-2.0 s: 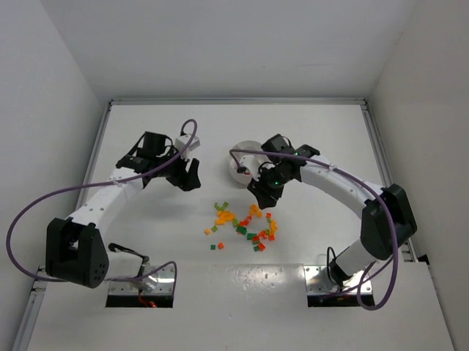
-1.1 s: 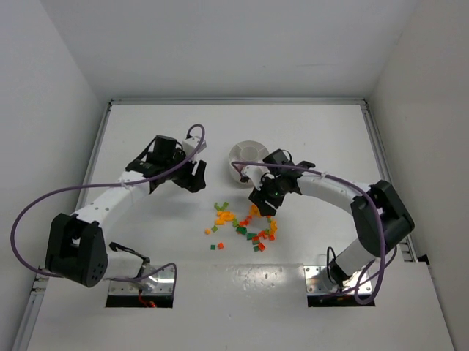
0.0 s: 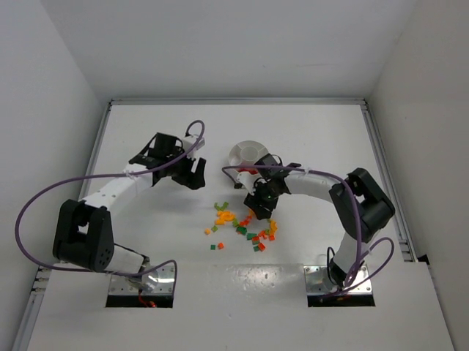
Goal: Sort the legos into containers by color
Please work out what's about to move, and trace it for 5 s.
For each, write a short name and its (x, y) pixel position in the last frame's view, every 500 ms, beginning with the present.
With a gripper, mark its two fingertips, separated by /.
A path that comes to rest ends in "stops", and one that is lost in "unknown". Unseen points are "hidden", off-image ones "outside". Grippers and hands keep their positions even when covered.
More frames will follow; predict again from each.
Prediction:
robot's left gripper: (190, 176)/(205, 184) (189, 175)/(204, 183) (193, 165)/(207, 173) (194, 160)/(209, 168) (201, 162)/(213, 172) (219, 203)/(224, 218) (215, 206)/(222, 218) (215, 209)/(219, 216) (220, 211)/(222, 215) (226, 204)/(227, 206) (272, 160)/(273, 161)
robot's right gripper: (258, 218)/(261, 207) (260, 211)/(261, 209) (262, 154)/(264, 152) (264, 152)/(266, 151) (262, 156)/(268, 151) (268, 150)/(275, 146) (275, 151)/(282, 147) (276, 151)/(283, 147) (276, 151)/(283, 147) (276, 150)/(283, 147) (290, 145)/(299, 144)

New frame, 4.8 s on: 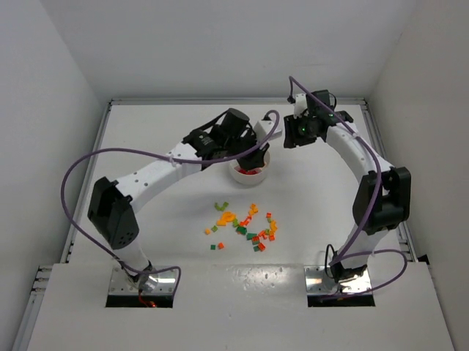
robot's left gripper: (263, 163)/(264, 164) (270, 164)/(271, 165) (266, 153)/(268, 155) (259, 150)/(267, 157) (212, 122)/(222, 125) (184, 145)/(195, 146) (182, 145)/(193, 146) (182, 148)/(193, 150) (182, 149)/(193, 151) (184, 148)/(195, 150) (184, 151)/(197, 153)
robot's right gripper: (285, 145)/(294, 143) (295, 148)/(305, 146) (294, 150)/(304, 148) (292, 151)/(301, 149) (271, 170)/(278, 163) (255, 211)/(265, 200) (250, 206)/(259, 197) (250, 209)/(257, 201) (256, 204)/(257, 203) (252, 167)/(253, 166) (257, 161)/(258, 160)

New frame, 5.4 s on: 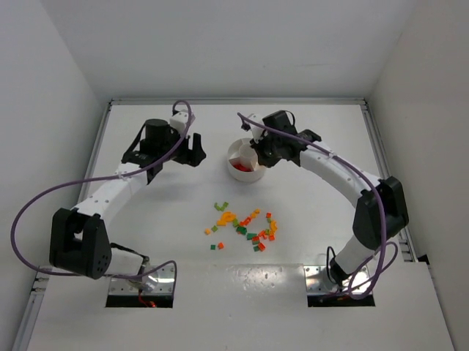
robot's left gripper: (189, 148)/(206, 155) (191, 147)/(208, 154) (191, 146)/(208, 154) (192, 144)/(211, 154) (226, 168)/(242, 185) (246, 199)/(256, 216) (247, 204)/(254, 217) (250, 210)/(254, 219) (255, 207)/(259, 220) (257, 204)/(261, 213) (249, 206)/(253, 216)
robot's right gripper: (261, 161)/(262, 160) (259, 165)/(260, 164) (254, 165)/(266, 155) (257, 149)/(278, 132) (288, 169)/(307, 157) (307, 177)/(309, 176) (310, 169)/(313, 167) (310, 146)/(321, 141) (308, 145)/(320, 140) stops

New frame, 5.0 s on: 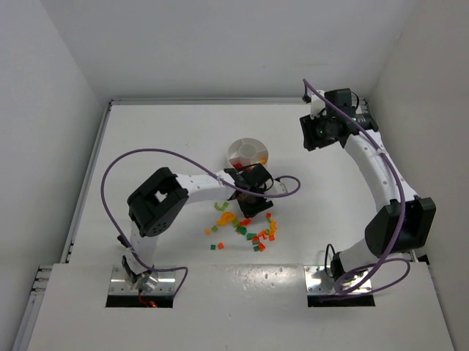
robot's left gripper: (249, 206)/(253, 216) (247, 209)/(251, 219) (247, 213)/(249, 216) (274, 169)/(276, 172) (266, 156)/(268, 159) (259, 156)/(261, 159) (258, 151)/(264, 159) (224, 116)/(235, 123) (181, 146)/(202, 151) (174, 149)/(195, 154) (172, 148)/(193, 154)
robot's right gripper: (306, 145)/(317, 141) (305, 145)/(316, 141) (305, 145)/(315, 142) (300, 156)/(313, 152) (297, 164)/(310, 159) (296, 163)/(308, 159) (300, 168)/(309, 164) (282, 175)/(287, 171) (262, 209)/(269, 198) (257, 211)/(263, 201) (260, 207)/(261, 205)

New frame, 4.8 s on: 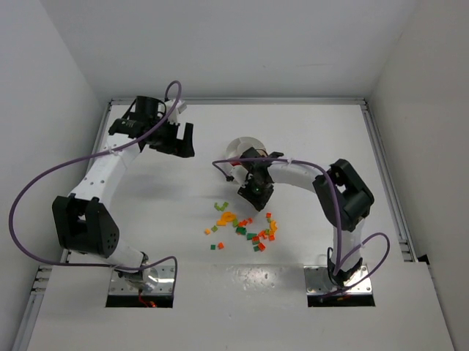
robot's left gripper: (172, 148)/(194, 154) (172, 149)/(193, 154) (173, 151)/(195, 155) (173, 151)/(195, 155) (176, 160)/(196, 165) (190, 187)/(201, 199) (207, 221)/(210, 231) (206, 226)/(211, 237) (206, 228)/(209, 236) (207, 233)/(209, 236) (241, 191)/(243, 195)
robot's right gripper: (258, 209)/(261, 204) (260, 195)/(262, 193) (266, 159)/(267, 157) (262, 154)/(264, 151) (259, 159)/(262, 155) (263, 162)/(271, 153) (278, 167)/(291, 156) (280, 168)/(293, 158) stops

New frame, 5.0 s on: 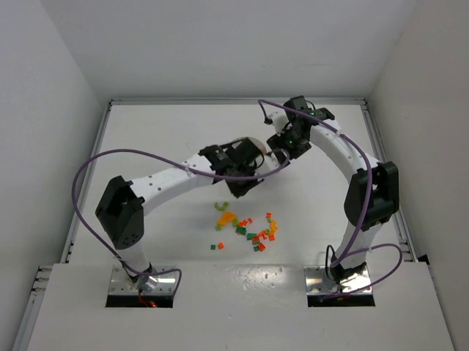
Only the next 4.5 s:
robot's left gripper: (241, 191)/(243, 195) (260, 164)/(262, 166) (261, 158)/(263, 160) (259, 158)/(262, 161) (255, 154)/(261, 160) (255, 153)/(261, 159) (247, 137)/(255, 142) (183, 122)/(194, 123) (158, 138)/(168, 137) (157, 142)/(166, 140)
robot's right gripper: (282, 166)/(294, 157) (289, 162)/(302, 153) (311, 153)/(328, 147) (323, 152)/(340, 149) (319, 158)/(336, 156) (316, 166)/(332, 163) (303, 175)/(315, 171) (261, 202)/(266, 192) (229, 215)/(231, 203) (228, 222)/(230, 205)

